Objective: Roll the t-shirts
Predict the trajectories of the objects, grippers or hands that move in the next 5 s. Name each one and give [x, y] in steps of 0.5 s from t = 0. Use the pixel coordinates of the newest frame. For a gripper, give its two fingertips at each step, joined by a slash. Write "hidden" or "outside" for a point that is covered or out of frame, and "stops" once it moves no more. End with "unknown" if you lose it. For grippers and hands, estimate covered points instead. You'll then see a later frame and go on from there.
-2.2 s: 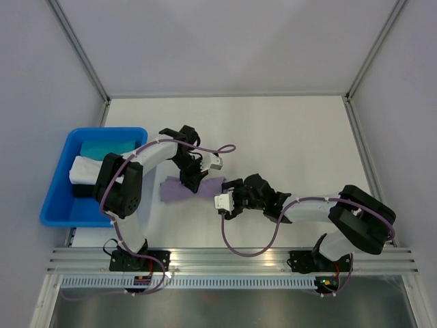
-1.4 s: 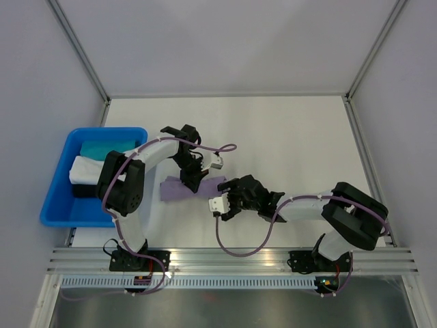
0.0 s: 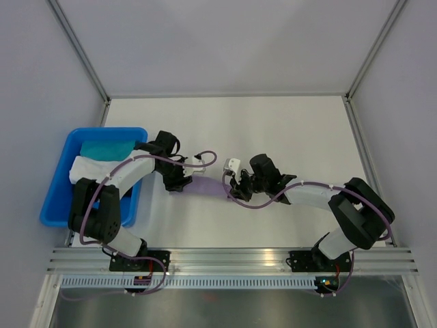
purple rolled t-shirt: [201, 187] [204, 195] [206, 201] [206, 200] [206, 202] [206, 204] [207, 203] [203, 206] [195, 202] [179, 169] [129, 175]
robot's left gripper: [181, 180]/[182, 190] [181, 188]/[181, 188] [177, 191]/[177, 197] [188, 155]/[189, 176] [209, 183]/[207, 205] [209, 191]/[208, 212] [211, 195]/[210, 204] [208, 196]/[208, 203] [198, 193]/[198, 201] [190, 166]/[190, 174] [114, 159]/[116, 168]
robot's right gripper: [229, 194]/[229, 194] [231, 206]/[231, 206] [233, 205]/[233, 205] [234, 202]/[235, 202] [234, 202]/[235, 202] [233, 201]/[234, 201] [235, 199]/[240, 198] [251, 186]/[257, 184] [254, 182]/[261, 181] [254, 181]/[260, 180] [250, 171]/[257, 170]

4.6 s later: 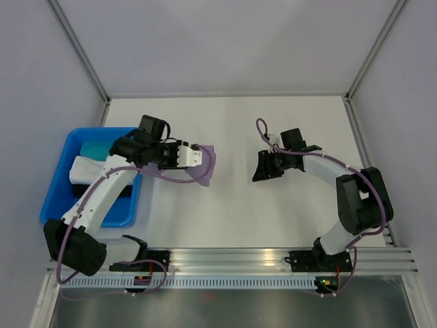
purple rolled t-shirt: [176, 161] [116, 179] [100, 189] [96, 196] [96, 202] stops
robot's left gripper: [181, 155]/[181, 164] [106, 169]/[108, 178] [95, 189]/[97, 197] [99, 198]/[101, 205] [102, 203]/[104, 210] [101, 203]/[103, 210] [99, 196]/[103, 212] [91, 185]/[97, 206] [114, 181]/[118, 185] [112, 176]/[113, 176] [111, 182]/[111, 182]
robot's right gripper: [253, 179]/[260, 178] [249, 169]/[255, 168] [241, 166]/[247, 164] [239, 170]/[245, 167] [237, 172]/[243, 169] [237, 173]/[244, 171] [237, 174]/[244, 171] [234, 173]/[240, 170] [226, 158]/[231, 157] [218, 153]/[222, 152] [219, 158]/[223, 157]

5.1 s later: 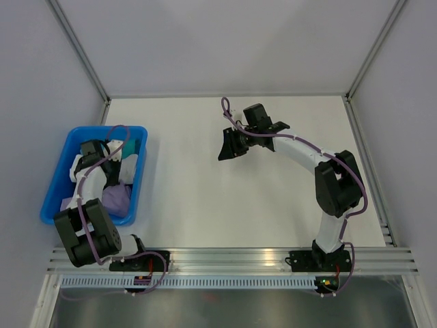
purple rolled t-shirt: [96, 203] [95, 206] [100, 206] [101, 206] [101, 206] [100, 207] [100, 208] [102, 208] [107, 208] stops
blue plastic bin: [96, 175] [96, 175] [101, 176] [101, 176] [101, 176] [101, 176] [101, 176] [102, 176] [106, 178] stops
teal rolled t-shirt: [108, 149] [109, 149] [113, 150] stops
white rolled t-shirt: [103, 169] [104, 169] [108, 171] [109, 172] [109, 172] [109, 172] [109, 172] [110, 172] stops
black rolled t-shirt: [102, 189] [102, 189] [107, 190] [107, 190] [107, 190] [107, 190] [107, 190] [108, 190] [112, 191] stops
robot's left gripper: [115, 182]/[115, 182] [132, 188]/[132, 188] [135, 187]/[135, 187] [90, 176]/[97, 177] [116, 180]/[122, 181] [129, 188]/[137, 190] [131, 196]/[131, 196] [137, 200]/[137, 200] [132, 193]/[140, 197] [121, 161]/[130, 165] [158, 143]/[166, 150]
robot's right gripper: [219, 158]/[223, 157] [220, 159]/[223, 158] [220, 160]/[224, 158] [172, 137]/[177, 133] [151, 163]/[158, 162] [145, 157]/[150, 158] [146, 160]/[148, 161] [142, 163]/[142, 163] [142, 163]/[143, 163] [144, 153]/[150, 155] [179, 112]/[190, 115]

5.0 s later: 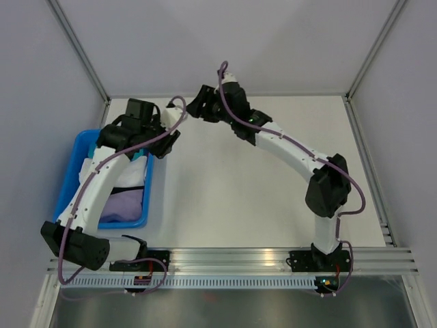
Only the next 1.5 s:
robot's left gripper: [163, 143]/[171, 150] [227, 147]/[233, 155] [233, 149]/[238, 156] [234, 149]/[239, 157]
robot's right gripper: [186, 109]/[198, 111] [281, 114]/[297, 119] [284, 118]/[300, 122] [284, 120]/[300, 124]

